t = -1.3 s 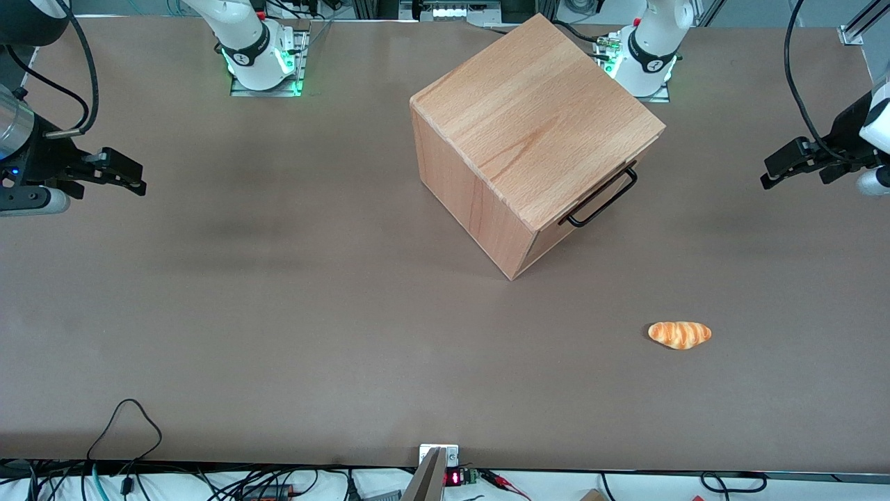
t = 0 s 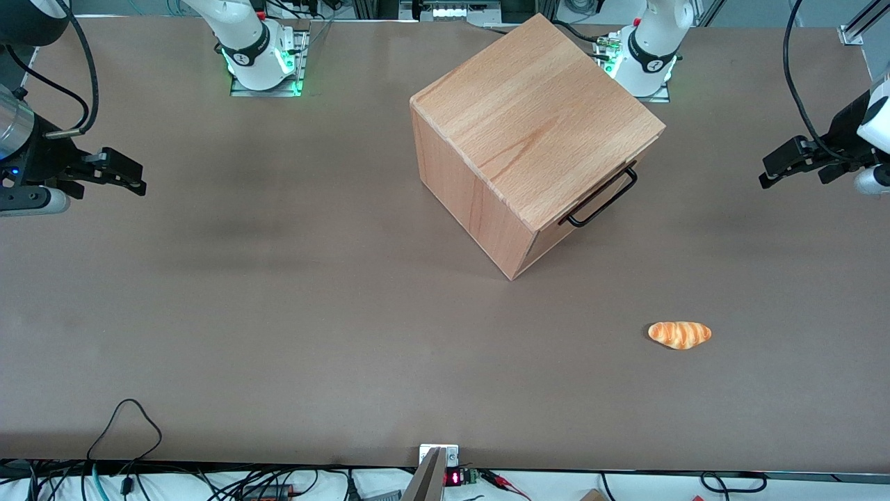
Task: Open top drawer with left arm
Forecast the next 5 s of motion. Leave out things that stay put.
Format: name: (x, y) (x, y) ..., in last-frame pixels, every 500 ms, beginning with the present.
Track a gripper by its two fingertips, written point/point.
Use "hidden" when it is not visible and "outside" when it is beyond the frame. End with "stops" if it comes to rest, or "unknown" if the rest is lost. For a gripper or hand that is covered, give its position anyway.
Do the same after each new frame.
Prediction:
wooden top drawer with black handle: (547, 153) (547, 153) (547, 153) (547, 153) (547, 153) (547, 153) (547, 153) (547, 153) (549, 155) (556, 163) (568, 174)
gripper: (764, 182)/(820, 177) (756, 180)/(812, 178) (671, 181)/(719, 194) (627, 187)/(671, 208) (619, 200)/(658, 225) (613, 200)/(648, 228) (611, 197)/(643, 228) (609, 195)/(639, 228) (610, 199)/(638, 231) (612, 203)/(640, 234) (634, 212)/(664, 240)

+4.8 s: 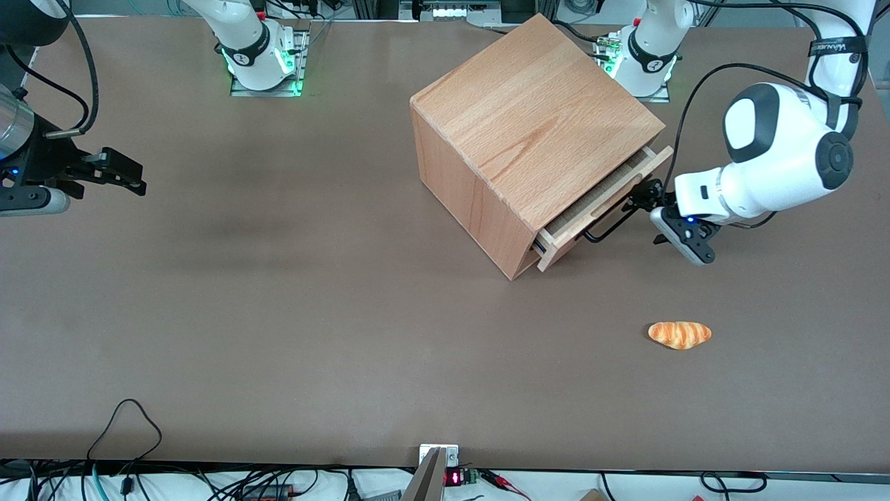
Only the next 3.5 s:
wooden top drawer with black handle: (562, 168) (579, 186) (594, 201) (602, 208) (610, 214) (614, 218) stops
gripper: (627, 209)/(656, 238) (648, 224)/(680, 251) (664, 238)/(698, 263) (674, 243)/(709, 268) (685, 253)/(721, 278) (690, 256)/(726, 282) (718, 245)/(761, 267) (766, 180)/(819, 194)

